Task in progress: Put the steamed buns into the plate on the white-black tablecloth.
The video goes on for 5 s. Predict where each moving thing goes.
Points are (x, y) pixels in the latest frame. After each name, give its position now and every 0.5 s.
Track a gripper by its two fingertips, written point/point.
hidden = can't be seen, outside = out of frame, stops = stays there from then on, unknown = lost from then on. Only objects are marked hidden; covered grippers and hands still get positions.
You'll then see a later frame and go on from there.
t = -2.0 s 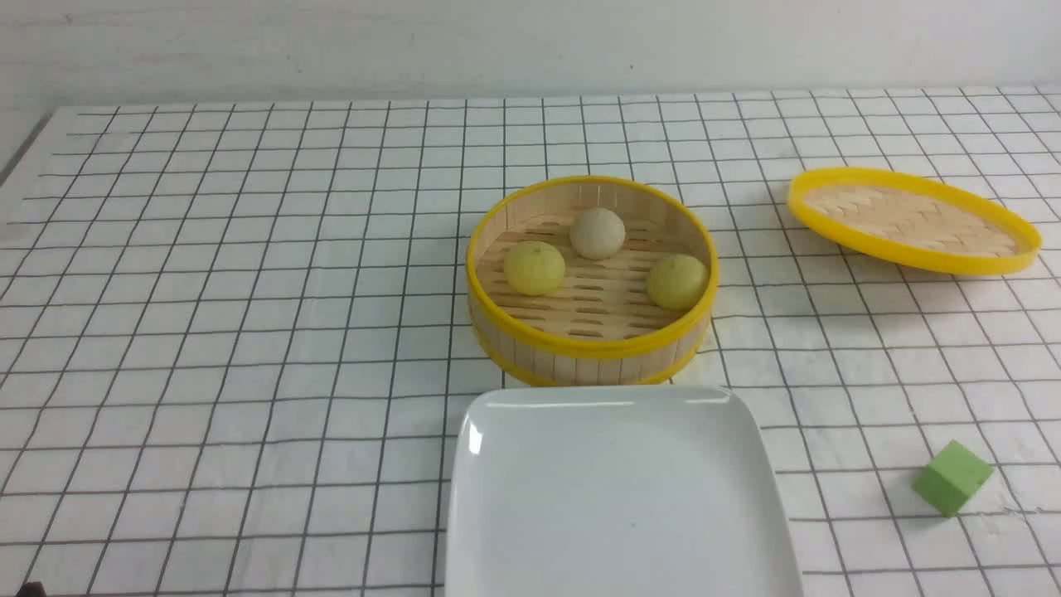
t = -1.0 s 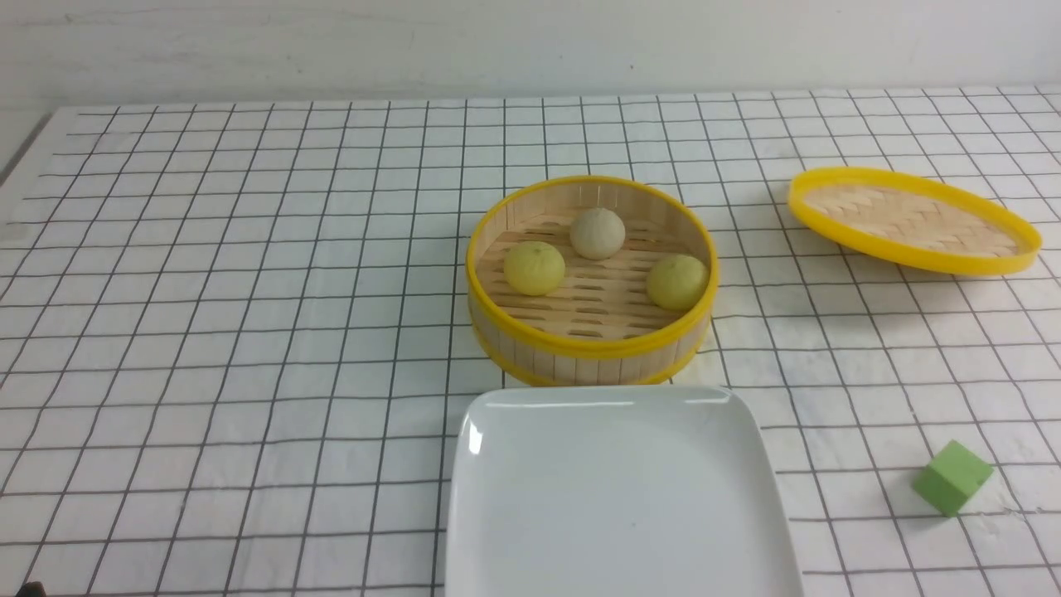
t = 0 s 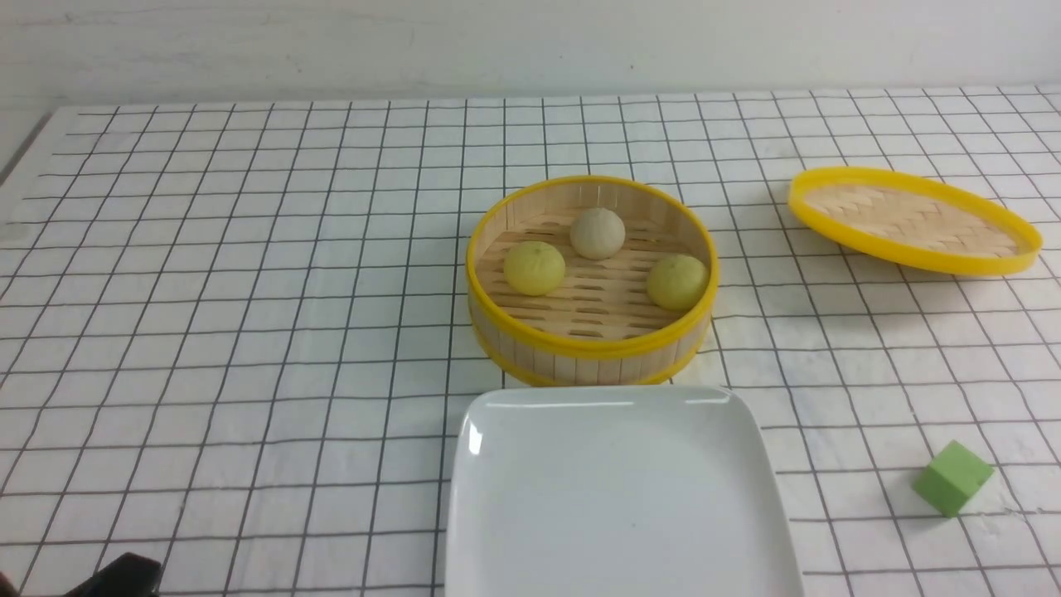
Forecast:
yellow steamed bun: (676, 280) (676, 280) (676, 280) (676, 280) (679, 246) (691, 393) (684, 483) (681, 519) stops
yellow steamed bun: (534, 267) (534, 267) (534, 267) (534, 267) (534, 267) (534, 267) (534, 267) (534, 267) (533, 267) (532, 269) (517, 305)
robot's left gripper: outside/(136, 572) (43, 451)/(48, 442) (210, 519)/(210, 519) (194, 503)/(208, 499) (180, 508)/(216, 497) (178, 510)/(215, 496) (179, 493)/(212, 480) (390, 347)/(392, 346) (513, 231)/(560, 235) (535, 255)/(538, 255) (516, 293)/(522, 293)
robot's right gripper: outside outside (911, 405)/(934, 406) (654, 281)/(692, 261) (658, 254)/(661, 252) (677, 428)/(682, 424) (723, 432)/(760, 403) (1057, 513)/(1057, 513) (1027, 489)/(1028, 489) stops

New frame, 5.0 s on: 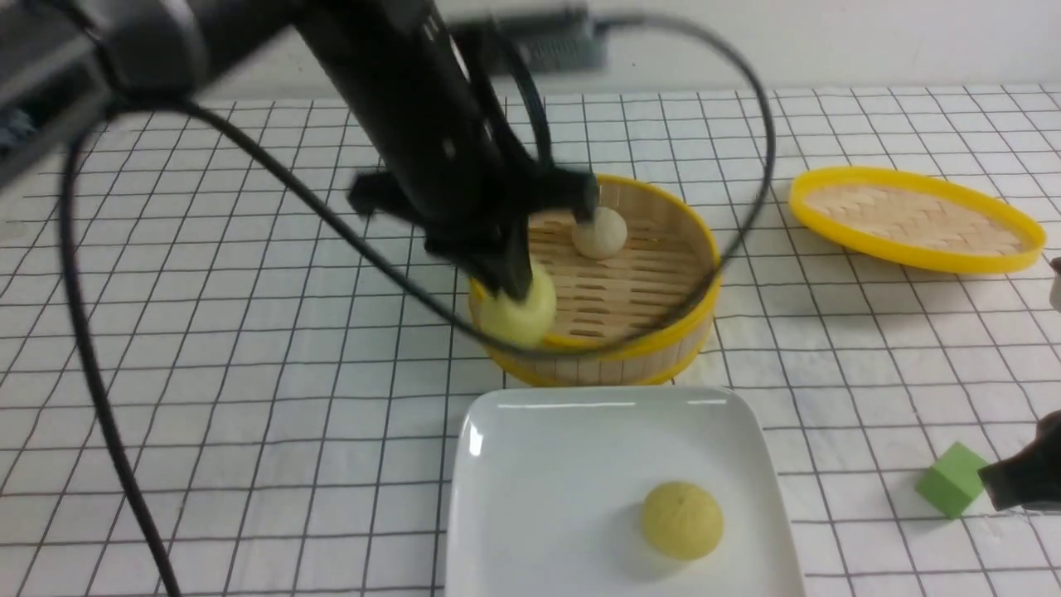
yellow steamed bun: (517, 305) (547, 502) (547, 502) (547, 502) (547, 502) (547, 502) hidden (547, 502) stops
white steamed bun: (599, 232) (599, 232) (599, 232) (606, 146) (615, 38) (595, 570) (560, 585) (572, 590) stops
robot's left gripper: (516, 293)/(522, 293) (517, 420)/(586, 429) (575, 215)/(582, 214) (577, 244)/(621, 240) (592, 34)/(596, 33) (587, 549)/(595, 552) (528, 571)/(596, 594) (538, 534)/(613, 559) (564, 535)/(596, 546) (567, 516)/(568, 517) (465, 427)/(467, 427)
robot's right gripper: (1020, 488)/(1025, 487) (1018, 489)/(1026, 487) (1017, 489)/(1028, 487) (1009, 479)/(1021, 476) (1015, 502)/(1031, 499) (1021, 502)/(1037, 498) outside outside outside outside outside

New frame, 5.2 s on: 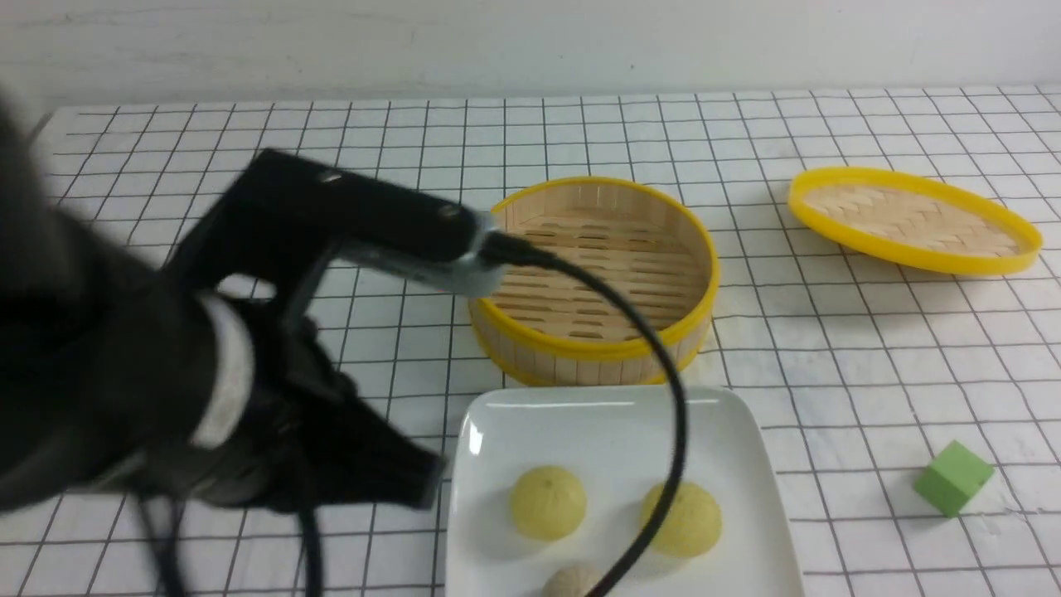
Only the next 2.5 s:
robot's left gripper: (340, 436)/(341, 436) (247, 455)/(248, 455) (182, 502)/(186, 503) outside stops

